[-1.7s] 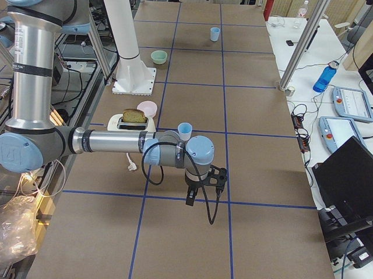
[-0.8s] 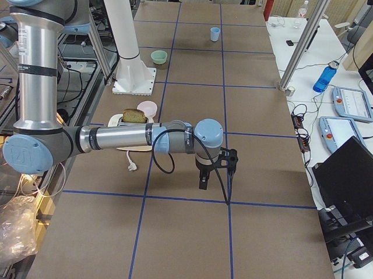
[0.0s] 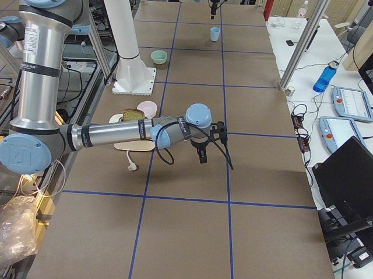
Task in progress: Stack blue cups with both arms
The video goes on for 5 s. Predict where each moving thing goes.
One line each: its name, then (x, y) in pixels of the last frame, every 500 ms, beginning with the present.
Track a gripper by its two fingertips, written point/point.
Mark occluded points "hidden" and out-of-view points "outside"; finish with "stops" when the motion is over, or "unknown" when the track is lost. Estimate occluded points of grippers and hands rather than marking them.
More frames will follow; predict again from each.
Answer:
light blue cup: hidden hidden (185, 131) (185, 131) (185, 131) (185, 131) (185, 131) (185, 131) (185, 132) (190, 126) (197, 119)
light blue cup: (215, 34) (215, 34) (215, 34) (215, 34) (215, 34) (218, 33) (220, 33) (217, 44) (213, 51) hidden hidden
robot's left gripper: (213, 15)/(211, 19) (215, 18)/(213, 22) (216, 23)/(215, 27) (215, 28)/(214, 31) (214, 31)/(214, 31) (217, 30)/(217, 30) (217, 32)/(217, 32) (214, 42)/(214, 42) (211, 48)/(211, 48) (210, 50)/(210, 50) (209, 53)/(209, 53)
robot's right gripper: (198, 141)/(202, 159) (193, 137)/(196, 154) (192, 131)/(193, 147) (191, 130)/(192, 145) (189, 127)/(189, 142) (188, 125)/(189, 139) (186, 126)/(187, 141) (185, 128)/(186, 141) (185, 133)/(185, 138) (185, 135)/(185, 135) (191, 132)/(191, 132)

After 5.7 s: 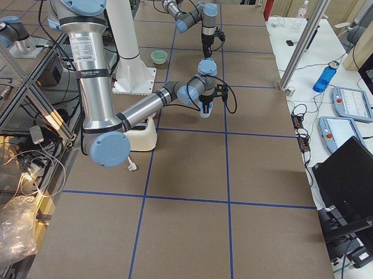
light blue cup: (205, 109) (210, 96) (212, 86) (211, 84) (210, 80) (209, 76) (208, 73) (206, 71) stops
robot's left gripper: (205, 62)/(205, 62) (206, 68)/(206, 68) (206, 71)/(206, 71) (204, 74)/(204, 74) (204, 74)/(205, 76) (209, 61)/(211, 66) (214, 47)/(215, 52) (215, 41)/(215, 46) stops
robot's right gripper: (205, 112)/(205, 112) (211, 95)/(211, 95) (213, 88)/(213, 88) (212, 87)/(212, 87) (211, 86)/(211, 86) (211, 80)/(211, 80) (208, 74)/(208, 75) (207, 69)/(207, 69) (205, 70)/(205, 71) stops

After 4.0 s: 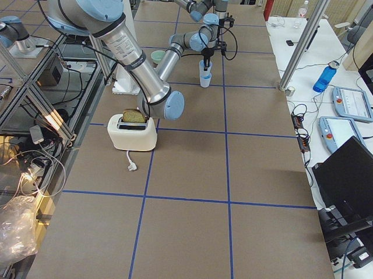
light blue cup: (205, 69) (205, 69) (206, 70) (206, 71) (205, 74) (205, 78) hidden hidden hidden hidden (205, 78)
robot's left gripper: (215, 41)/(214, 46) (215, 41)/(214, 46) (215, 41)/(214, 46) (215, 41)/(214, 46) (215, 41)/(214, 46) (215, 40)/(214, 45) (219, 34)/(219, 39) (225, 23)/(224, 27) (228, 10)/(226, 15) (225, 1)/(223, 6) outside/(209, 4)
robot's right gripper: (205, 70)/(205, 71) (204, 72)/(204, 72) (205, 72)/(205, 72) (206, 72)/(206, 72) (206, 71)/(206, 73) (209, 65)/(210, 75) (224, 73)/(224, 85) (235, 94)/(237, 106) (239, 123)/(240, 138) (228, 164)/(227, 182) (212, 181)/(209, 201)

